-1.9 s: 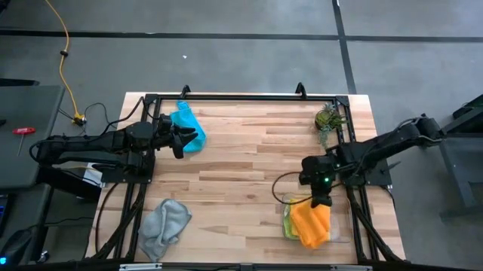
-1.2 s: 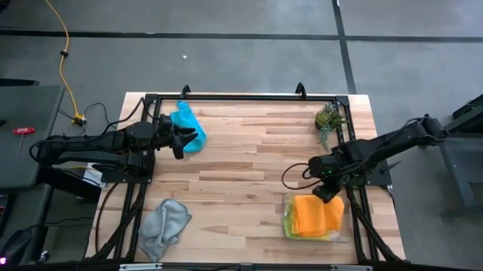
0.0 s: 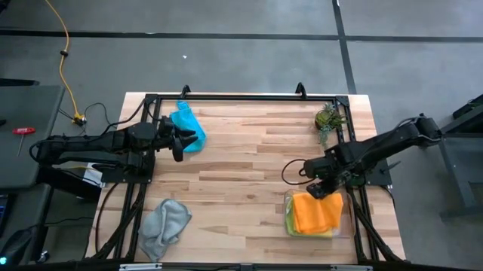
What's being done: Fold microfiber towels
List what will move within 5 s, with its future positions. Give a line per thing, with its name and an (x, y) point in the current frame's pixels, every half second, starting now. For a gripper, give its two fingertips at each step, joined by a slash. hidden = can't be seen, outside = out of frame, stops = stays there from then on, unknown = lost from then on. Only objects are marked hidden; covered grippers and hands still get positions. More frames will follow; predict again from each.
robot's left gripper: (196, 133)/(198, 138) (196, 133)/(198, 138) (196, 133)/(198, 137) (196, 133)/(198, 137) (195, 132)/(198, 136) (197, 131)/(198, 136) (187, 124)/(191, 127) (184, 137)/(190, 141) (181, 140)/(189, 143) (187, 142)/(193, 144) (195, 140)/(195, 140)
robot's right gripper: (321, 199)/(328, 195) (320, 191)/(325, 185) (321, 196)/(321, 196) (322, 199)/(322, 199) (320, 206)/(320, 206) (304, 183)/(304, 183) (276, 158)/(279, 155) (256, 152)/(260, 147) stops

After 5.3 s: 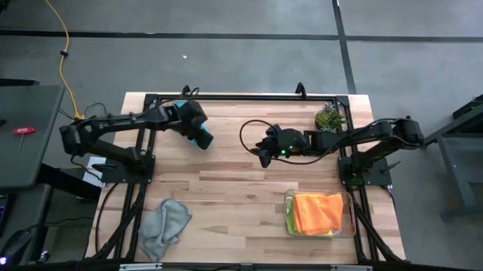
blue microfiber towel: (190, 126) (216, 152) (216, 155) (218, 156) (220, 157) (220, 156) (223, 154) (235, 147) (238, 129) (239, 117) (242, 105)
robot's left gripper: (207, 139)/(207, 139) (214, 144)/(214, 144) (204, 138)/(204, 138) (205, 158)/(205, 158) (209, 158)/(209, 158) (210, 157)/(210, 157) (212, 154)/(212, 154) (211, 135)/(211, 135) (211, 106)/(211, 106) (206, 100)/(206, 100) (203, 91)/(203, 91)
robot's right gripper: (251, 150)/(256, 145) (249, 150)/(252, 145) (249, 153)/(252, 147) (248, 158)/(252, 153) (237, 149)/(242, 145) (238, 150)/(243, 145) (244, 151)/(245, 150) (263, 146)/(263, 146) (270, 126)/(270, 126) (279, 109)/(279, 109) (286, 92)/(286, 92)

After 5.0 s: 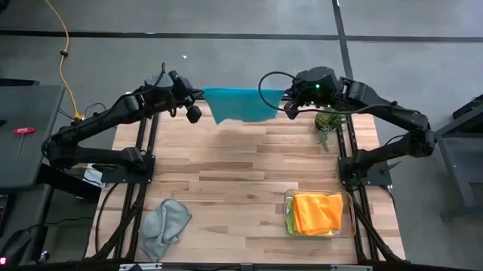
blue microfiber towel: (242, 105) (244, 128) (244, 144) (243, 142) (244, 140) (244, 140) (245, 139) (245, 139) (245, 139) (245, 139) (250, 141)
robot's left gripper: (203, 91)/(203, 91) (209, 129)/(209, 129) (209, 153)/(209, 153) (209, 136)/(209, 136) (214, 131)/(214, 131) (213, 129)/(213, 129) (211, 126)/(212, 127) (211, 124)/(216, 127) (214, 121)/(216, 125) (214, 129)/(213, 135) (214, 126)/(214, 131)
robot's right gripper: (286, 92)/(286, 92) (284, 134)/(284, 134) (282, 162)/(282, 162) (283, 139)/(283, 139) (280, 137)/(280, 137) (280, 132)/(280, 132) (279, 130)/(279, 130) (276, 130)/(283, 129) (273, 139)/(281, 139) (272, 145)/(281, 145) (272, 149)/(277, 150)

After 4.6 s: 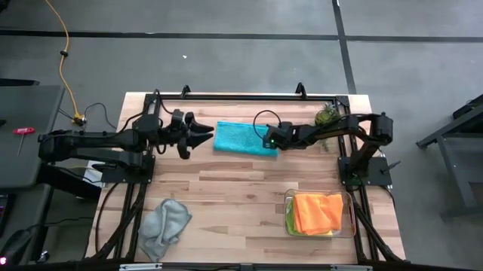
blue microfiber towel: (245, 139) (252, 141) (262, 144) (282, 149) (278, 150) (275, 150) stops
robot's right gripper: (272, 146)/(280, 147) (273, 150)/(277, 150) (290, 151)/(290, 151) (313, 144)/(313, 144) (287, 150)/(287, 150) (274, 153)/(274, 153) (267, 154)/(268, 154) (270, 148)/(278, 147) (285, 150)/(294, 148) stops

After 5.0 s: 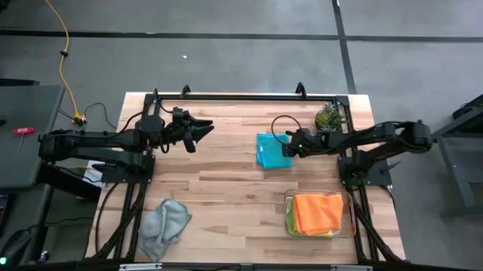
blue microfiber towel: (274, 151) (272, 151) (272, 158) (299, 161) (321, 206) (308, 209) (307, 212) (311, 213) stops
robot's right gripper: (286, 151)/(293, 151) (280, 153)/(286, 153) (282, 156)/(282, 156) (298, 156)/(298, 156) (321, 196)/(322, 196) (311, 205)/(311, 205) (312, 209)/(312, 209) (321, 212)/(321, 212) (330, 212)/(330, 212) (328, 213)/(336, 211) (297, 188)/(306, 184)

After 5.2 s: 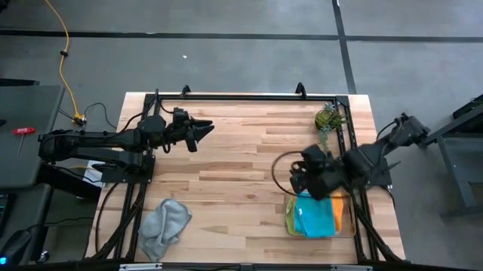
gray microfiber towel: (163, 228) (163, 228) (163, 228) (163, 228) (163, 228) (163, 228) (163, 228) (163, 229) (182, 205) (202, 181) (214, 166)
robot's left gripper: (213, 123)/(214, 127) (213, 121)/(213, 126) (211, 118)/(211, 125) (212, 121)/(212, 129) (198, 185)/(196, 192) (186, 202)/(185, 210) (189, 209)/(187, 216) (194, 205)/(192, 209) (217, 170)/(217, 171) (229, 127)/(229, 127) (207, 132)/(207, 132)
robot's right gripper: (291, 171)/(298, 166) (262, 149)/(265, 144) (261, 125)/(264, 117) (262, 126)/(265, 119) (262, 128)/(265, 121) (263, 131)/(266, 123) (263, 131)/(267, 124) (264, 132)/(267, 125) (264, 132)/(268, 126) (262, 141)/(266, 136) (245, 158)/(248, 153)

